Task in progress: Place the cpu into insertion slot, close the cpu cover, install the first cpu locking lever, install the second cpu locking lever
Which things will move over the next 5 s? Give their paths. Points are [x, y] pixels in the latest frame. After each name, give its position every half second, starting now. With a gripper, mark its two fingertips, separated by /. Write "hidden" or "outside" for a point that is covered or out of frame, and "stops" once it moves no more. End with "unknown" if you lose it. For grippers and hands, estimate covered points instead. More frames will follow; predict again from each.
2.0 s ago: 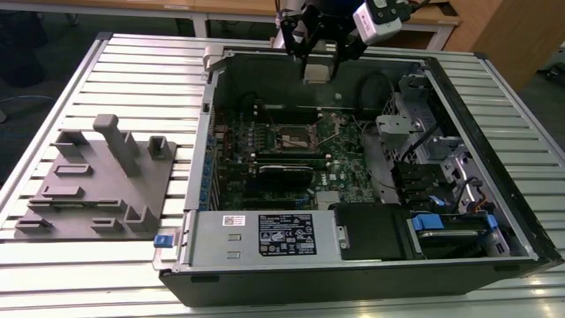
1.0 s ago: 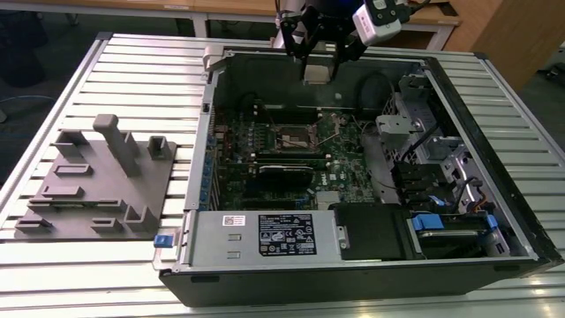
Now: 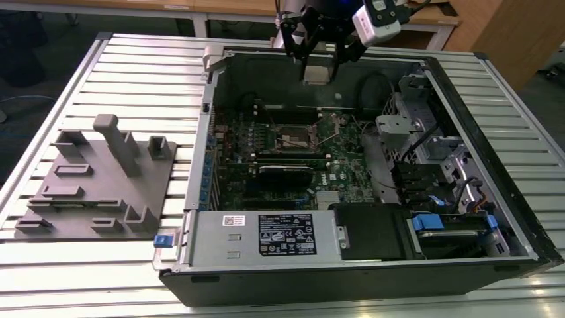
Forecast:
square silver CPU: [316, 75] [316, 76] [316, 76] [316, 77] [315, 78] [315, 79] [315, 80] [313, 83] [311, 85] stops
gripper: [329, 79]/[302, 77] [328, 80]/[302, 78] [328, 80]/[302, 78] [328, 81]/[302, 80] [328, 82]/[302, 80] [328, 83]/[302, 81] [327, 85]/[301, 83] [325, 87]/[299, 86] [322, 90]/[297, 88] stops

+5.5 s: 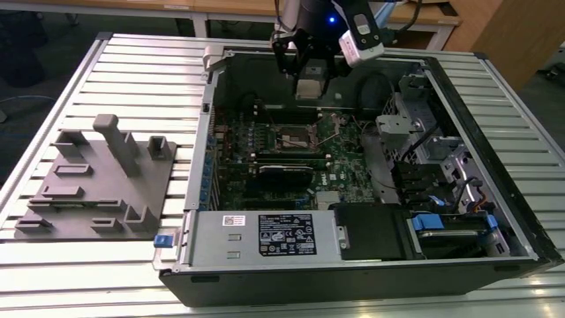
square silver CPU: [308, 88] [307, 91] [306, 93] [305, 95] [303, 98] [302, 100] [301, 102] [300, 104] stops
gripper: [320, 93]/[295, 91] [319, 95]/[294, 94] [318, 97]/[293, 95] [316, 99]/[291, 97] [315, 102]/[290, 100] [314, 103]/[289, 102] [312, 106]/[288, 105] [312, 107]/[288, 105] [310, 109]/[286, 107] stops

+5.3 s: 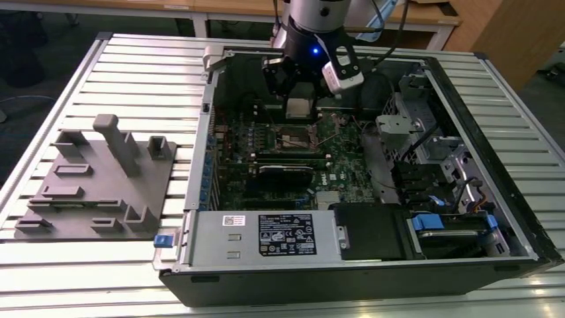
square silver CPU: [298, 108] [298, 109] [297, 110] [297, 111] [297, 113] [297, 115] [296, 117] stops
gripper: [309, 111]/[286, 110] [309, 112]/[285, 111] [308, 115]/[285, 113] [308, 115]/[285, 114] [308, 117]/[285, 116] [307, 119]/[284, 118] [307, 120]/[284, 119] stops

